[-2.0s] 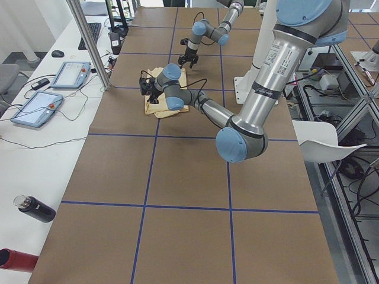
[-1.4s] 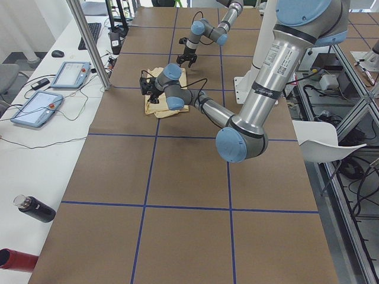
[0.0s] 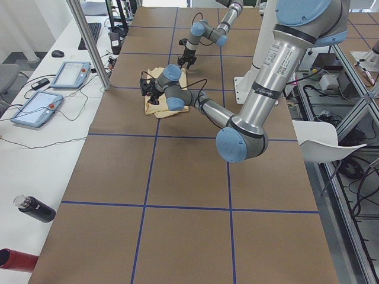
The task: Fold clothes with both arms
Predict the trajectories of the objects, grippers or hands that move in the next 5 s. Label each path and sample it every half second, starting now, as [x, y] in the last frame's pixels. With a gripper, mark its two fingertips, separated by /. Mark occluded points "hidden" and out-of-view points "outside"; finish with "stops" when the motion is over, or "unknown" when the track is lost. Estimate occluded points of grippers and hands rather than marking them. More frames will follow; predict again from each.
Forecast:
pale yellow garment: [166, 92] [167, 92] [169, 91] [186, 85] [200, 80] [199, 81] [197, 81] [197, 82] [197, 82] [195, 83] [192, 84]
robot's left gripper: [149, 103]/[148, 97] [150, 105]/[149, 99] [151, 102]/[150, 96] [158, 93]/[157, 87] [168, 91]/[166, 85] [183, 94]/[181, 89] [196, 100]/[194, 95] [199, 105]/[197, 100] [198, 105]/[197, 100] [197, 106]/[196, 101] [196, 101]/[196, 101]
robot's right gripper: [180, 70]/[187, 69] [183, 70]/[183, 69] [186, 63]/[187, 63] [215, 61]/[215, 61] [232, 64]/[236, 61] [212, 61]/[221, 57] [192, 64]/[202, 61] [187, 65]/[196, 62] stops

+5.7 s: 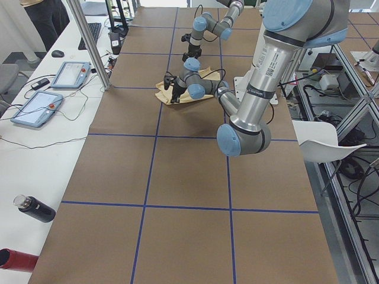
pale yellow garment: [188, 86] [184, 90] [180, 94] [176, 98] stops
robot's left gripper: [169, 103]/[169, 103] [139, 106]/[139, 105] [141, 109]/[142, 102] [145, 109]/[146, 102] stops
robot's right gripper: [185, 66]/[194, 62] [184, 65]/[193, 63] [190, 73]/[201, 71] [196, 79]/[207, 79] [200, 82]/[212, 83] [202, 85]/[213, 86] [202, 86]/[213, 86] [202, 86]/[212, 87] [201, 88]/[212, 88] [202, 89]/[211, 89] [202, 89]/[207, 90]

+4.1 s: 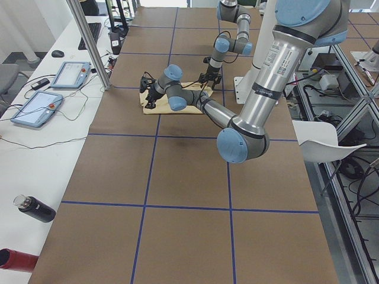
pale yellow garment: [176, 98] [176, 98] [176, 98] [176, 98] [176, 98] [177, 97] [178, 97] [178, 96] [179, 96] [184, 94] [189, 92]
robot's left gripper: [146, 108]/[147, 101] [146, 108]/[147, 101] [146, 108]/[147, 100] [149, 107]/[149, 100] [177, 99]/[174, 92] [207, 105]/[202, 99] [213, 108]/[207, 103] [214, 108]/[209, 104] [213, 108]/[211, 105] [213, 101]/[213, 101] [223, 89]/[223, 89]
robot's right gripper: [201, 88]/[212, 89] [203, 90]/[210, 90] [203, 89]/[206, 89] [204, 88]/[204, 88] [206, 83]/[206, 83] [207, 83]/[207, 83] [207, 83]/[208, 83] [207, 83]/[208, 83] [207, 82]/[208, 82] [207, 82]/[208, 82] [213, 71]/[213, 71]

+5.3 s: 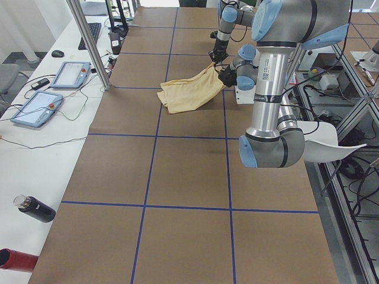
pale yellow garment: [192, 91] [186, 94] [179, 97] [174, 99] stops
robot's left gripper: [222, 82]/[222, 82] [200, 84]/[200, 84] [177, 98]/[176, 98] [150, 112]/[148, 108] [144, 115]/[139, 102] [133, 129]/[137, 115] [118, 152]/[131, 138] [113, 152]/[128, 138] [102, 149]/[118, 135] [98, 151]/[115, 136] [97, 155]/[114, 139]
robot's right gripper: [212, 66]/[213, 66] [189, 68]/[189, 68] [169, 79]/[170, 79] [147, 80]/[155, 80] [138, 68]/[150, 67] [145, 46]/[153, 42] [155, 18]/[158, 14] [165, 13]/[166, 8] [165, 10]/[165, 5] stops

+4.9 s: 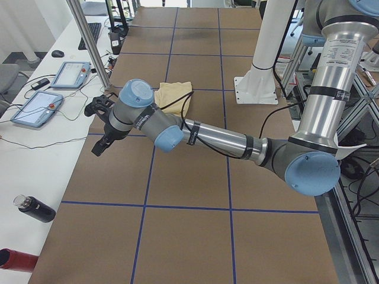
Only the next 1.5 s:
robot's left gripper: [98, 154]/[114, 139] [99, 155]/[115, 138] [101, 159]/[116, 142] [108, 172]/[122, 154]

